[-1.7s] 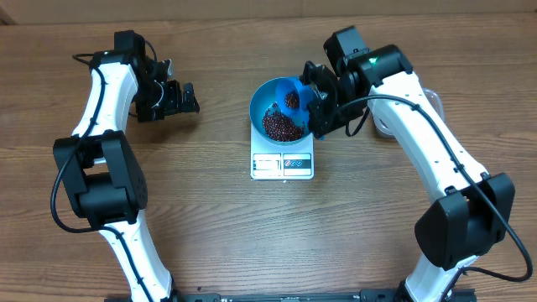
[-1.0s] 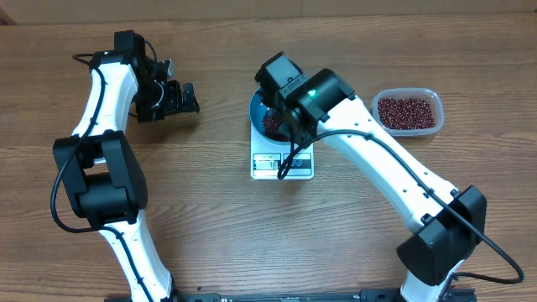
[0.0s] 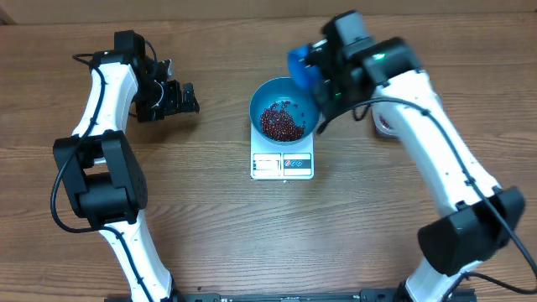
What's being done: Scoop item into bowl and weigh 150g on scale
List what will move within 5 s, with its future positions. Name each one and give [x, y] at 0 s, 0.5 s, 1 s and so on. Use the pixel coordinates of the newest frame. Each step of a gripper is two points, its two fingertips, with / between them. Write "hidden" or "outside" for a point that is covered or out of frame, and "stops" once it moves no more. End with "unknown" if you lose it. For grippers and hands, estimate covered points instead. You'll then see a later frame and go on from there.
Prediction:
blue measuring scoop: [305, 72] [370, 91] [411, 109] hidden hidden hidden hidden [396, 124] [390, 106] [385, 88] [367, 74]
robot's right gripper: [330, 104]/[330, 104] [395, 115]/[395, 115] [418, 130]/[419, 130] [433, 145]/[433, 145] [431, 139]/[431, 139] [430, 140]/[431, 140] [412, 145]/[412, 145] [390, 149]/[390, 149] [389, 147]/[389, 147] [404, 128]/[404, 128] [354, 106]/[354, 106]

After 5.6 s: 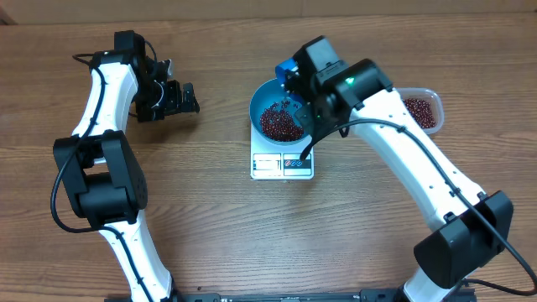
blue measuring scoop: [292, 81] [305, 84] [330, 89] [347, 92] hidden hidden [421, 103] [420, 99] [414, 104] [413, 111] [415, 111]
robot's right gripper: [316, 119]/[317, 119] [319, 113]/[319, 113] [319, 116]/[319, 116] [387, 127]/[387, 127] [431, 137]/[431, 137] [437, 137]/[437, 137] [449, 134]/[449, 134] [452, 125]/[452, 125] [443, 131]/[448, 124] [427, 128]/[449, 110] [456, 121]/[485, 119]

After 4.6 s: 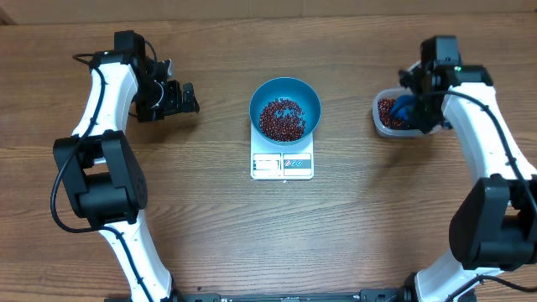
blue measuring scoop: [414, 111] [415, 111] [415, 112] [416, 112] [417, 112] [415, 111] [411, 110] [407, 110] [404, 113] [401, 115] hidden
robot's right gripper: [423, 120]/[449, 102] [477, 125]/[506, 129] [450, 124]/[471, 128] [441, 110]/[451, 116] [455, 82]/[455, 94] [458, 123]/[468, 148] [440, 117]/[446, 139] [429, 106]/[428, 120] [401, 96]/[401, 108] [431, 99]/[461, 104] [405, 152]/[434, 135]

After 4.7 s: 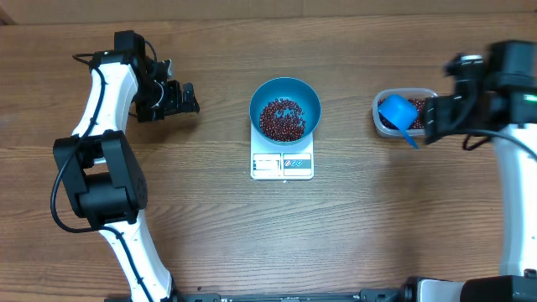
blue measuring scoop: [399, 116] hidden hidden hidden hidden hidden [426, 94] hidden hidden hidden hidden
robot's right gripper: [419, 121]/[455, 117] [410, 160]/[431, 146] [401, 154]/[417, 144] [407, 151]/[417, 145] [408, 145]/[408, 145] [413, 132]/[413, 132] [425, 119]/[425, 119] [426, 132]/[426, 132] [426, 125]/[426, 125] [427, 124]/[427, 124] [418, 134]/[418, 134]

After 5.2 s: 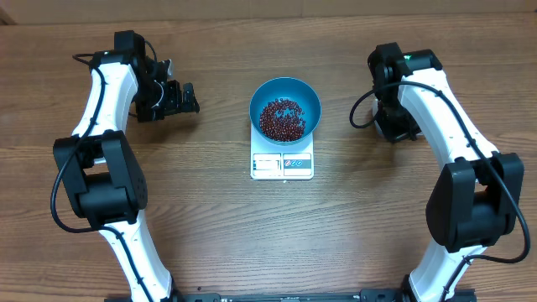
blue measuring scoop: hidden hidden hidden [413, 112] [415, 112] [416, 112] [421, 110] [424, 105] [420, 84] [415, 64] [346, 78]
robot's right gripper: [409, 136]/[409, 136] [393, 136]/[393, 136] [386, 127]/[386, 127] [406, 122]/[406, 122] [426, 120]/[426, 120] [423, 115]/[423, 115] [432, 96]/[432, 96] [443, 107]/[443, 107] [455, 100]/[455, 100] [443, 69]/[443, 69] [353, 75]/[353, 75]

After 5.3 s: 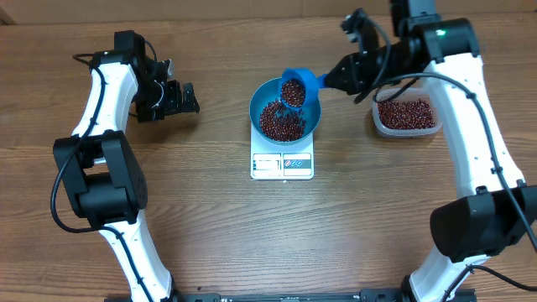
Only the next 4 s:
blue measuring scoop: [304, 87] [301, 89] [298, 90] [295, 91] [291, 91] [287, 91] [283, 91] [319, 86] [380, 77]
robot's right gripper: [327, 83]/[327, 83] [302, 92]/[302, 92] [305, 88]/[305, 88] [304, 86]/[304, 86] [300, 90]/[300, 90] [296, 91]/[296, 91] [289, 90]/[289, 90] [289, 88]/[289, 88] [382, 65]/[382, 65]

